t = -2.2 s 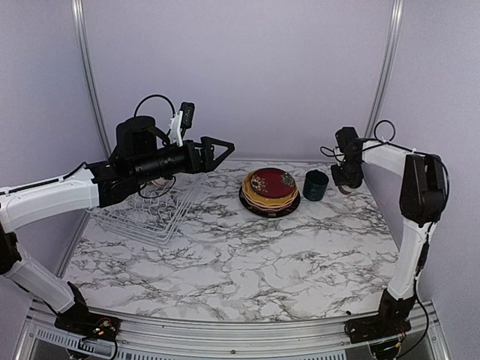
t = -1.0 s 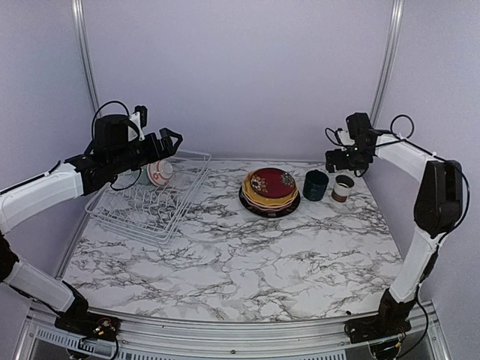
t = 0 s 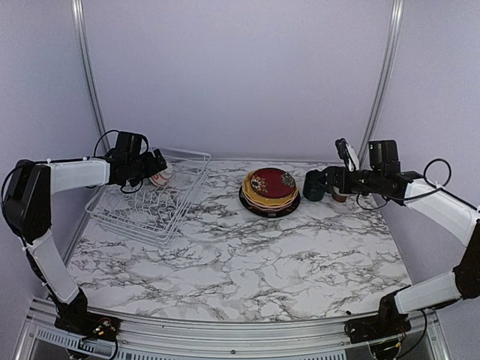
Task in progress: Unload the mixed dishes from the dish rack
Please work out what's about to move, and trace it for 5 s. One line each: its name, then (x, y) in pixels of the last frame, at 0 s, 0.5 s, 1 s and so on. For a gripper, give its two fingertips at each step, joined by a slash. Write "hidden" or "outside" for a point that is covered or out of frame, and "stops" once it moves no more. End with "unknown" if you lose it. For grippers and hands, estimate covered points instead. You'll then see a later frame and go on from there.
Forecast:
red and white patterned bowl: (160, 173) (160, 173) (161, 174) (162, 174) (163, 170) (164, 165) (169, 159) (178, 151) (196, 164) (220, 204) (233, 222)
robot's left gripper: (142, 174)/(164, 162) (146, 177)/(167, 166) (148, 178)/(169, 167) (150, 179)/(170, 169) (155, 178)/(169, 170) (156, 177)/(170, 169) (154, 164)/(169, 156) (162, 153)/(182, 155) (179, 163)/(200, 180) (208, 200)/(221, 222) (222, 215)/(229, 235)
robot's right gripper: (311, 180)/(329, 181) (306, 188)/(323, 189) (306, 192)/(322, 193) (305, 194)/(321, 194) (305, 194)/(321, 194) (304, 194)/(320, 194) (305, 183)/(320, 184) (304, 171)/(319, 173) (304, 168)/(318, 173) (302, 177)/(314, 183) (272, 196)/(284, 197)

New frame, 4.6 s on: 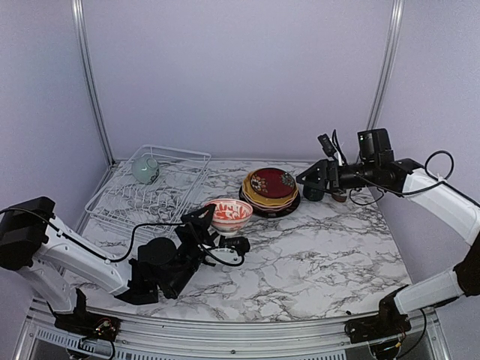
red and white patterned bowl: (227, 216) (235, 224) (241, 231) (242, 234) (249, 232) (267, 218) (284, 230) (283, 236) stops
robot's left gripper: (214, 207)/(224, 228) (226, 220)/(231, 239) (231, 226)/(232, 243) (233, 230)/(232, 247) (235, 231)/(232, 250) (231, 225)/(232, 248) (182, 173)/(214, 198) (135, 145)/(172, 149) (128, 150)/(159, 147) (125, 150)/(150, 140) (132, 171)/(151, 155)
robot's right gripper: (296, 180)/(308, 185) (265, 201)/(277, 200) (256, 218)/(265, 216) (253, 230)/(257, 228) (255, 229)/(255, 229) (283, 210)/(283, 210) (299, 224)/(299, 224) (296, 230)/(296, 230) (292, 231)/(297, 230) (283, 221)/(301, 217) (284, 204)/(302, 201)

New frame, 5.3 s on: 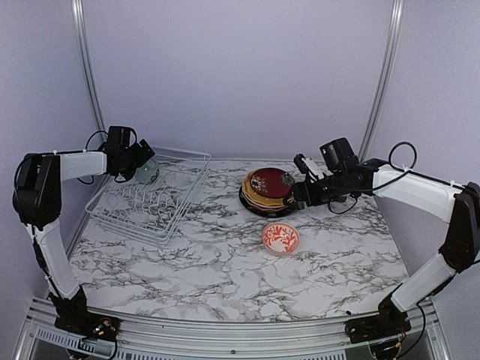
robot's left gripper: (135, 169)/(152, 152) (132, 178)/(151, 163) (130, 178)/(150, 165) (130, 174)/(151, 163) (131, 177)/(152, 166) (136, 178)/(155, 168) (136, 179)/(155, 168) (136, 178)/(152, 168) (137, 174)/(149, 166) (133, 167)/(151, 155) (138, 165)/(156, 155)

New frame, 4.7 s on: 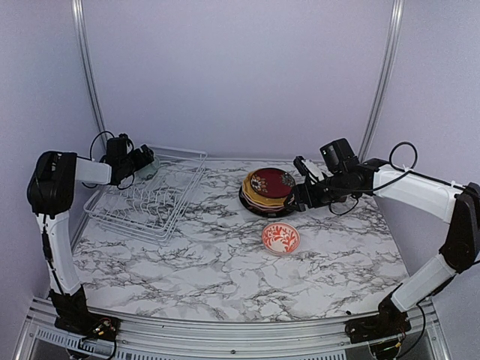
pale green bowl: (146, 166) (146, 166) (146, 166) (149, 162) (156, 152) (170, 134) (197, 151) (219, 190) (231, 214) (238, 222) (241, 227)
robot's left gripper: (135, 164)/(153, 153) (138, 168)/(157, 160) (141, 169)/(155, 162) (141, 169)/(154, 163) (147, 154)/(160, 146) (159, 137)/(175, 134) (183, 145)/(203, 158) (209, 184)/(223, 209) (225, 209)/(229, 229) (234, 222)/(234, 240) (237, 227)/(236, 244)
robot's right gripper: (285, 205)/(302, 201) (285, 205)/(302, 201) (285, 205)/(302, 202) (285, 205)/(303, 201) (285, 203)/(303, 199) (294, 182)/(318, 177) (298, 173)/(323, 169) (299, 168)/(320, 164) (287, 185)/(303, 180) (271, 201)/(284, 196) (260, 215)/(270, 209)

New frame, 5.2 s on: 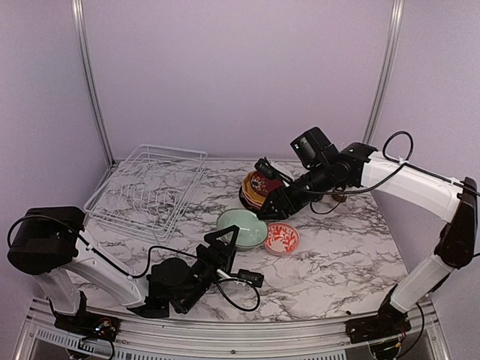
pale green bowl: (242, 229) (243, 229) (246, 226) (270, 204) (287, 203) (288, 220) (285, 226) (283, 232) stops
robot's left gripper: (237, 229)/(236, 245) (238, 230)/(236, 246) (239, 227)/(237, 248) (233, 218)/(237, 244) (205, 176)/(233, 208) (169, 144)/(206, 159) (168, 154)/(203, 166) stops
robot's right gripper: (258, 217)/(267, 212) (253, 223)/(257, 220) (254, 219)/(255, 219) (284, 194)/(285, 194) (302, 196)/(302, 196) (302, 211)/(302, 211) (298, 218)/(299, 217) (296, 222)/(297, 222) stops

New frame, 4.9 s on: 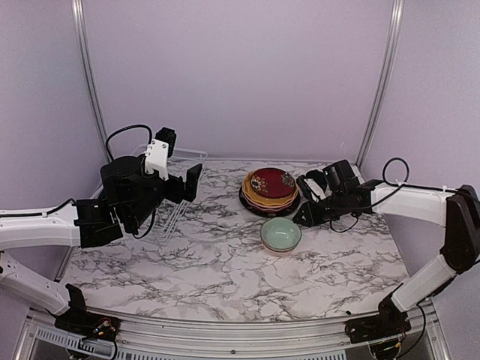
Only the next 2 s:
robot's left gripper: (166, 155)/(201, 167) (166, 155)/(201, 167) (167, 157)/(201, 166) (166, 162)/(197, 165) (159, 189)/(187, 186)
robot's right gripper: (294, 220)/(298, 219) (296, 225)/(298, 224) (293, 220)/(302, 218) (291, 190)/(308, 185) (291, 206)/(307, 202)

